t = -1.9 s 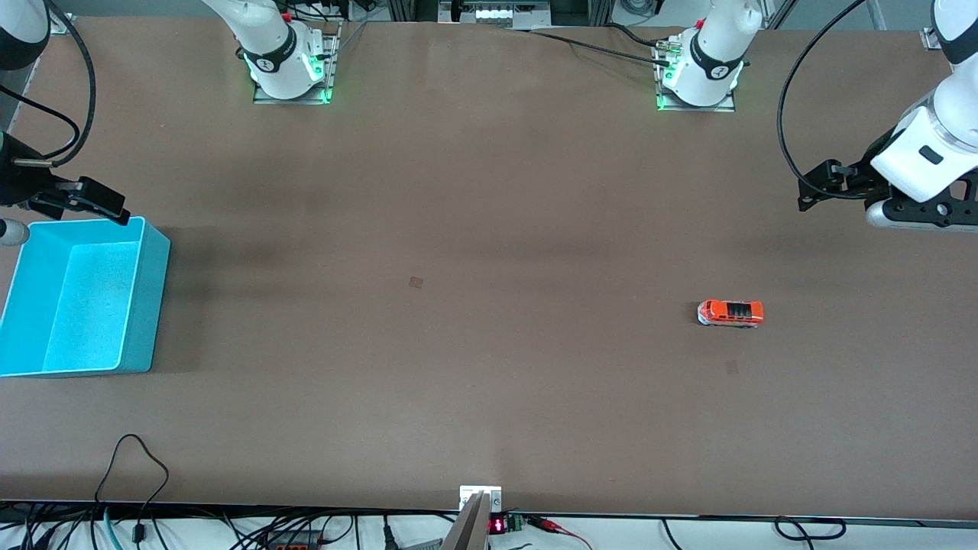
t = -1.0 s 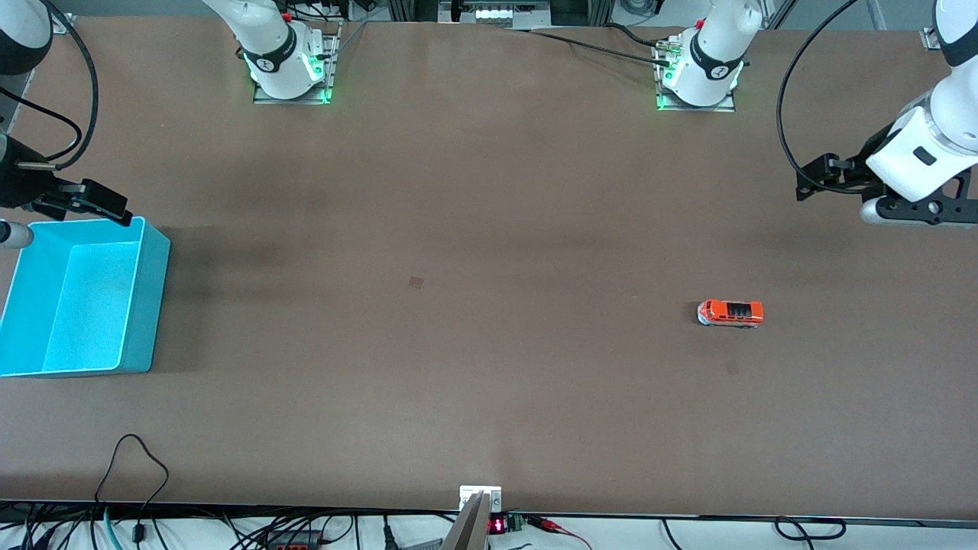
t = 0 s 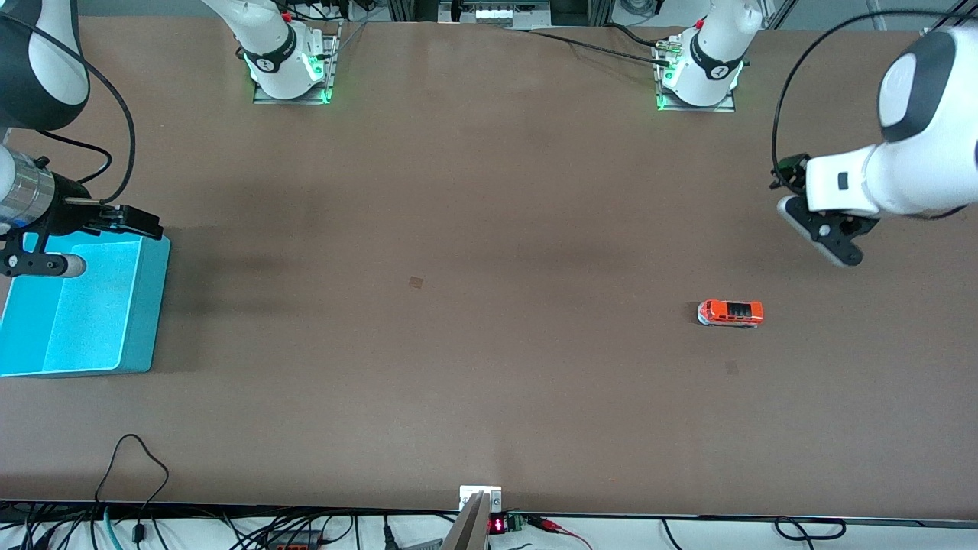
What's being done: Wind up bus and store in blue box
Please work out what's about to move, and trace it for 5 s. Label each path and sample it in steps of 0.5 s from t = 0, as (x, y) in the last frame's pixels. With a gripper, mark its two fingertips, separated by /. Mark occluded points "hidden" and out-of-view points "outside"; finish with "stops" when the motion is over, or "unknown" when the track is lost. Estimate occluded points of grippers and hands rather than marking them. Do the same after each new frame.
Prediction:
orange toy bus: (730, 313) (730, 313) (730, 313) (730, 313) (730, 316) (730, 316) (745, 318) (778, 316) (800, 316) (820, 315) (795, 314)
robot's left gripper: (776, 186)/(815, 221) (754, 248)/(771, 291) (745, 287)/(753, 329) (738, 291)/(744, 331) (735, 302)/(738, 331) (735, 307)/(738, 328) (747, 307)/(751, 328) (781, 305)/(785, 326) (820, 304)/(825, 325) (838, 304)/(843, 325) (838, 304)/(843, 325)

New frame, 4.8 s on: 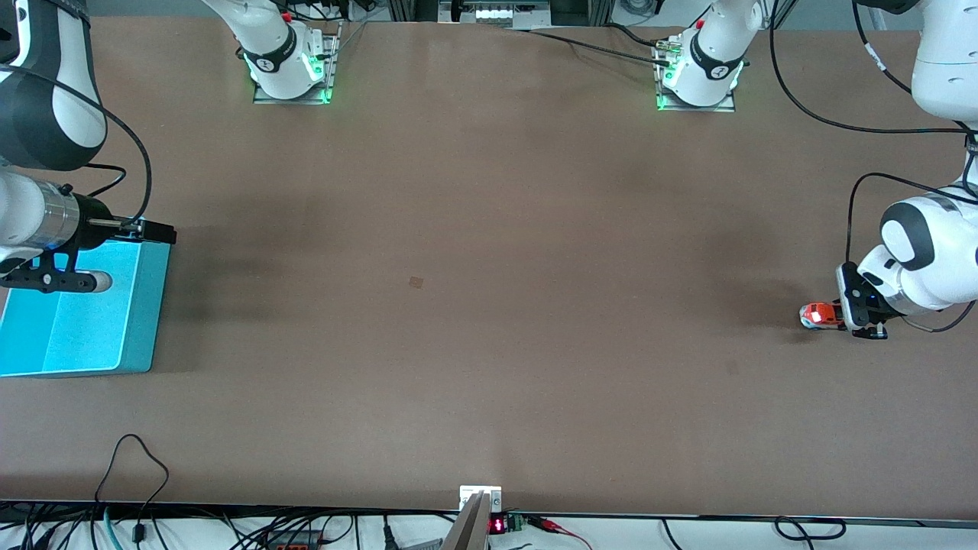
orange toy bus: (831, 315) (753, 314) (674, 313) (593, 312) (383, 310) (194, 307) stops
robot's left gripper: (838, 304)/(843, 325) (837, 300)/(844, 331) (849, 287)/(856, 328) (860, 264)/(871, 308) (882, 233)/(900, 278) (882, 197)/(915, 238) (869, 186)/(912, 218) (850, 191)/(900, 217) (833, 200)/(892, 208) (828, 219)/(890, 220) (826, 209)/(886, 209)
robot's right gripper: (118, 235)/(170, 239) (118, 235)/(170, 239) (116, 234)/(167, 239) (115, 234)/(167, 239) (114, 235)/(165, 240) (113, 235)/(164, 240) (112, 235)/(164, 240) (104, 237)/(155, 238) (104, 254)/(150, 239) (126, 296)/(161, 261) (161, 324)/(177, 282)

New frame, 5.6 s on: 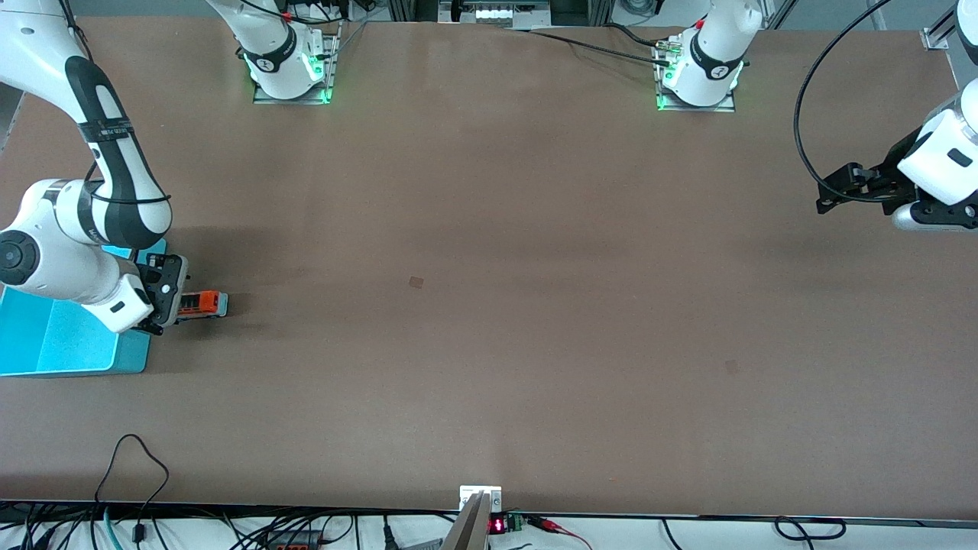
orange toy bus: (194, 304) (194, 304) (194, 304) (194, 304) (195, 308) (174, 318) (112, 313) (78, 296) (92, 292) stops
robot's right gripper: (174, 322)/(184, 281) (182, 319)/(191, 279) (190, 323)/(199, 284) (194, 323)/(201, 291) (196, 321)/(202, 298) (180, 334)/(196, 312) (88, 319)/(117, 305) (67, 304)/(95, 300) (82, 300)/(107, 298) (81, 297)/(110, 296) (63, 300)/(105, 298)

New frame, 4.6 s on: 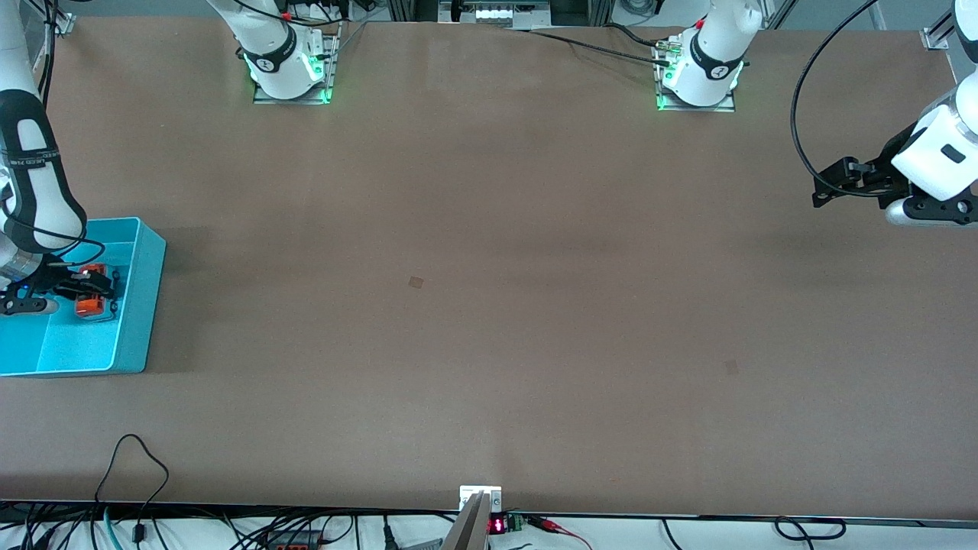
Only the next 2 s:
robot's right gripper: (79, 297)/(111, 296) (58, 303)/(101, 301) (17, 307)/(70, 300) (29, 250)/(88, 246) (18, 179)/(84, 176)

